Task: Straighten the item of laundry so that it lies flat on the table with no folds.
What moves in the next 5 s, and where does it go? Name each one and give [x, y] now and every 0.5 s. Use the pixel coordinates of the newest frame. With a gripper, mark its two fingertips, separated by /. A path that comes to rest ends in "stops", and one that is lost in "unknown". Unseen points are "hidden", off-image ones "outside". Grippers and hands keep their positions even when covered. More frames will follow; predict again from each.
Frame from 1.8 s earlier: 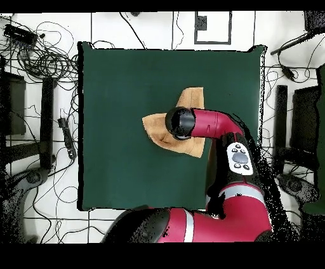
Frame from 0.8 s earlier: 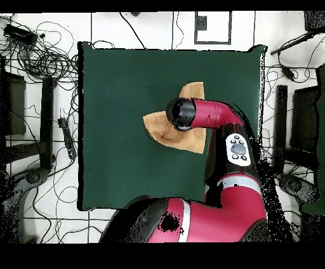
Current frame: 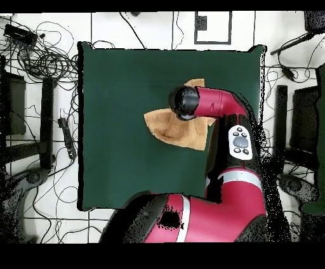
gripper: [188, 104]/[188, 104] [191, 95]/[191, 95] [192, 91]/[192, 91] [192, 90]/[192, 90] [190, 92]/[190, 92] [190, 92]/[190, 92] [190, 92]/[190, 92] [190, 92]/[190, 92] [190, 92]/[190, 92] [185, 92]/[194, 92] [185, 92]/[194, 92]

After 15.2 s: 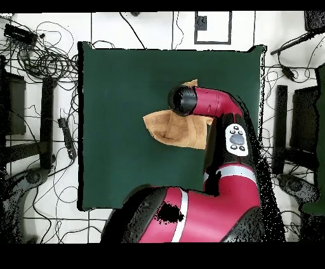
orange cloth: [180, 119] [180, 119] [180, 119] [180, 120] [180, 122] [180, 125] [182, 129] [183, 136] [183, 138] stops
gripper: [186, 95]/[186, 95] [186, 95]/[186, 95] [186, 96]/[186, 96] [185, 97]/[185, 97] [186, 98]/[186, 98] [187, 102]/[187, 102] [190, 108]/[190, 108] [192, 115]/[192, 115] [192, 117]/[192, 117] stops

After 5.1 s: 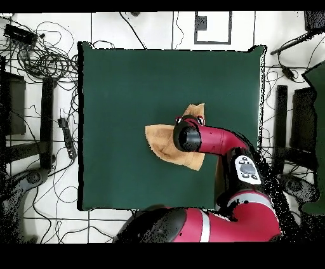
orange cloth: [182, 139] [182, 139] [182, 139] [181, 143] [180, 147] [179, 149] [178, 150] [177, 151] [176, 152] [177, 149] [178, 145]
gripper: [190, 117]/[190, 117] [190, 117]/[190, 117] [190, 118]/[190, 118] [189, 123]/[189, 123] [189, 127]/[189, 127] [187, 128]/[187, 128] [186, 129]/[186, 129] [182, 131]/[182, 131] [181, 131]/[181, 131] [181, 125]/[181, 125] [181, 122]/[181, 122]

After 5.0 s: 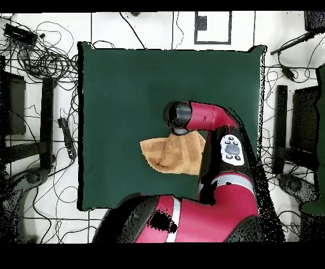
orange cloth: [178, 145] [178, 143] [178, 143] [178, 142] [178, 138] [179, 128] [179, 118] [179, 110] [179, 105] [178, 103] [178, 102]
gripper: [181, 122]/[181, 122] [181, 122]/[181, 122] [181, 121]/[181, 121] [181, 121]/[181, 121] [181, 116]/[181, 116] [182, 102]/[182, 102] [183, 92]/[183, 92] [183, 86]/[183, 86] [182, 81]/[182, 81] [182, 78]/[182, 78] [182, 78]/[182, 78]

